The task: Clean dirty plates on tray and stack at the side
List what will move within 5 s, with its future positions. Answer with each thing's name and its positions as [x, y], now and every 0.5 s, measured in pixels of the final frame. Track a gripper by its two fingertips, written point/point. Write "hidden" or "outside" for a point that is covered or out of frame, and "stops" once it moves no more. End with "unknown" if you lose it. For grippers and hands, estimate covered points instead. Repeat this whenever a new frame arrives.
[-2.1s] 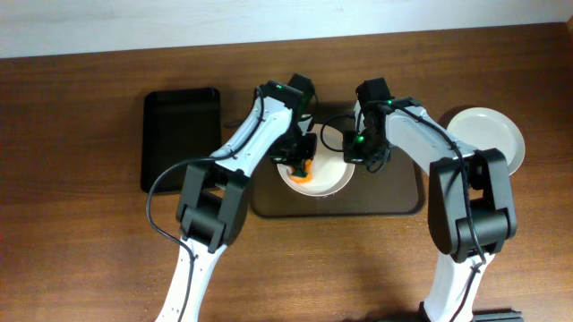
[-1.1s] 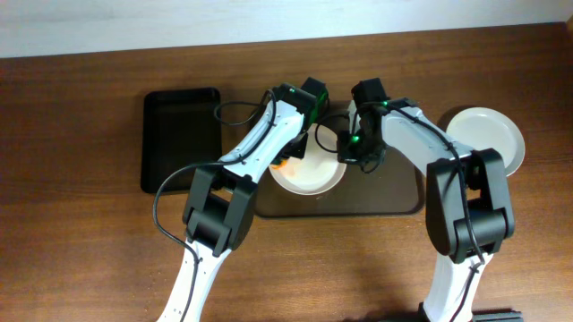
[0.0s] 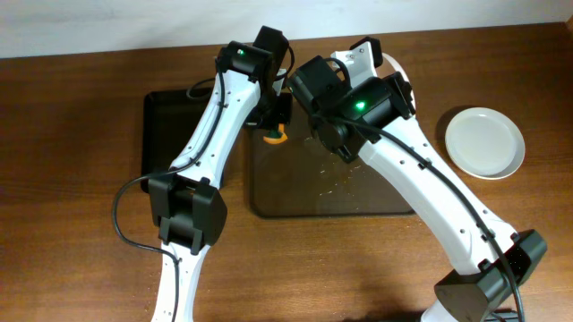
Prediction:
green and orange sponge: [275, 134] [273, 134] [271, 134] [214, 137] [186, 136] [191, 137] [189, 141] stops
white plate: [381, 88] [425, 110] [469, 132] [486, 141] stops
robot's left gripper: [273, 136]/[273, 136] [273, 136]/[273, 136] [285, 141]/[285, 141] [182, 124]/[182, 124] [180, 144]/[203, 141] [195, 143]/[195, 143] [192, 152]/[192, 152] [187, 157]/[187, 157] [179, 136]/[179, 136] [182, 136]/[182, 136] [181, 152]/[181, 152]
robot's right gripper: [406, 88]/[406, 88] [545, 164]/[546, 165] [465, 147]/[489, 175] [324, 156]/[361, 161] stops

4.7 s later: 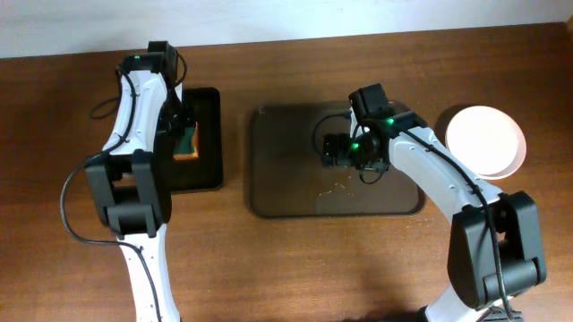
robot's left gripper: [180, 145]/[180, 145] [161, 129]/[172, 128] [146, 131]/[201, 130] [157, 174]/[209, 170] [157, 174]/[209, 170] [157, 174]/[209, 170] [157, 174]/[209, 170] [157, 174]/[209, 170] [153, 193]/[206, 189] [154, 227]/[203, 225] [145, 205]/[194, 203]
robot's right gripper: [324, 156]/[361, 161] [327, 159]/[364, 165] [321, 192]/[369, 181] [379, 188]/[435, 174] [395, 203]/[450, 194] [416, 193]/[459, 204] [425, 186]/[466, 200] [416, 188]/[462, 196] stops

